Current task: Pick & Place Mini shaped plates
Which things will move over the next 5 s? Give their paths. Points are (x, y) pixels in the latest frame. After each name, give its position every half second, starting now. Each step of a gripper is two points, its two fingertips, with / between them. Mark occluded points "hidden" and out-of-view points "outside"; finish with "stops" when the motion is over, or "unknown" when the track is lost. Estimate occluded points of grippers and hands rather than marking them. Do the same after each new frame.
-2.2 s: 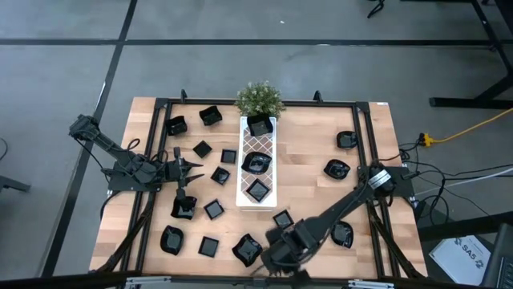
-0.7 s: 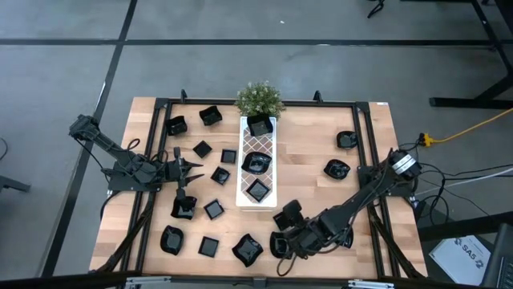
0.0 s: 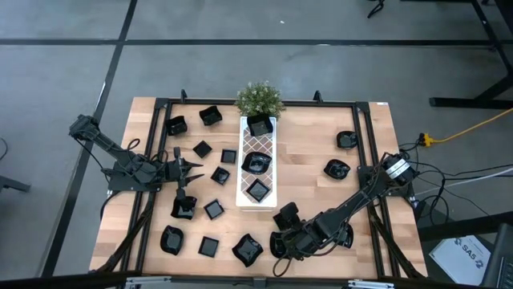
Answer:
small black square plate: (283, 220) (282, 220) (287, 217) (281, 209) (276, 201) (269, 195) (260, 193) (259, 191) stops
robot's right gripper: (287, 231)/(284, 226) (285, 227)/(285, 226) (289, 224)/(289, 223) (297, 216)/(297, 216) (290, 205)/(290, 205) (273, 200)/(272, 199) (264, 197)/(264, 196) (266, 193)/(265, 193) stops

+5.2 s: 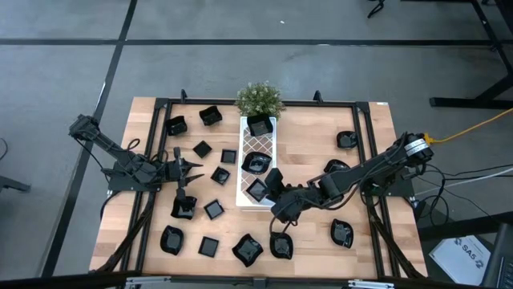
robot's right gripper: (266, 196)/(263, 191) (276, 216)/(273, 210) (282, 231)/(280, 223) (284, 254)/(283, 246) (283, 270)/(281, 263) (283, 271)/(281, 261) (282, 266)/(281, 256) (282, 262)/(281, 253) (280, 263)/(279, 254) (280, 258)/(279, 257) (282, 252)/(282, 251)

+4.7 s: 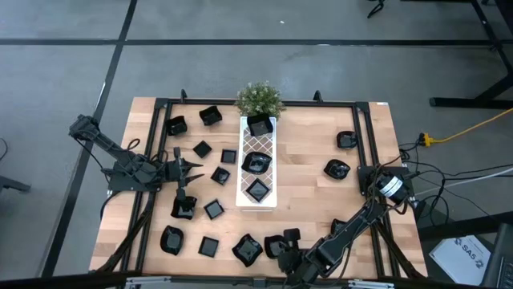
black curved mini dish: (276, 246) (275, 242) (273, 238) (261, 230) (263, 208) (272, 177) (279, 161) (275, 161) (263, 160) (255, 161) (255, 161)
robot's right gripper: (279, 258)/(279, 257) (282, 250)/(282, 249) (276, 249)/(276, 248) (265, 244)/(265, 244) (268, 221)/(268, 221) (281, 176)/(281, 176) (286, 170)/(285, 169) (283, 167)/(283, 167) (270, 165)/(270, 165) (264, 166)/(263, 165) (264, 166)/(263, 165)

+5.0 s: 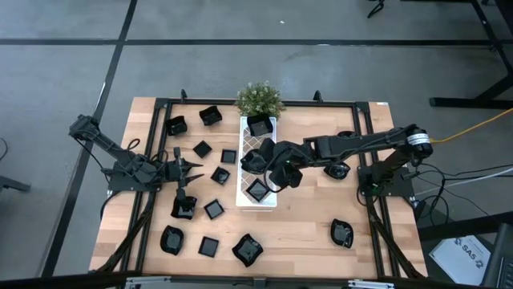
robot's right gripper: (264, 166)/(263, 165) (266, 169)/(261, 162) (267, 180)/(261, 171) (275, 207)/(268, 198) (286, 230)/(278, 223) (295, 238)/(286, 232) (299, 232)/(290, 229) (302, 241)/(293, 234) (313, 234)/(309, 225) (316, 213)/(319, 203) (319, 213)/(321, 205)

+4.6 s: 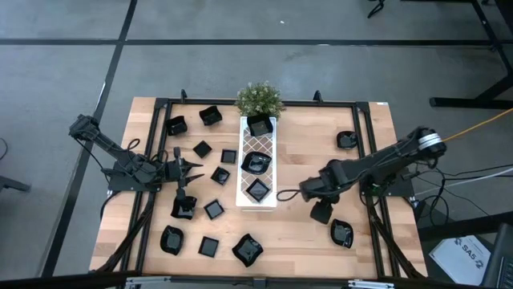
black curved mini dish: (337, 169) (337, 169) (337, 169) (337, 169) (337, 169) (336, 169) (330, 162) (319, 149) (303, 141) (286, 143) (270, 151)
robot's right gripper: (321, 211)/(325, 203) (320, 214)/(322, 206) (326, 193)/(331, 185) (329, 185)/(334, 177) (332, 183)/(337, 176) (333, 180)/(333, 180) (328, 173)/(328, 173) (316, 160)/(316, 160) (302, 152)/(302, 152) (289, 152)/(289, 152) (274, 159)/(274, 159)

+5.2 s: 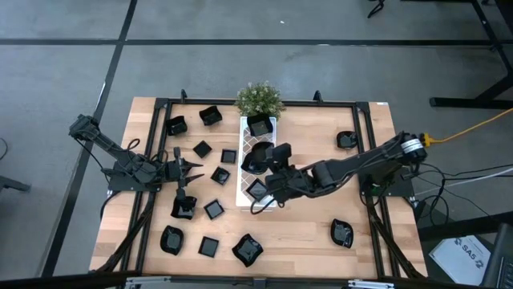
black curved mini dish: (263, 154) (257, 158) (256, 160) stops
robot's right gripper: (269, 163)/(269, 163) (262, 171)/(262, 171) (261, 169)/(261, 167) (262, 171)/(262, 164) (263, 176)/(264, 165) (288, 177)/(289, 168) (307, 178)/(310, 170) (315, 209)/(319, 201) (324, 236)/(330, 230) (327, 246)/(332, 240) (325, 244)/(331, 238)

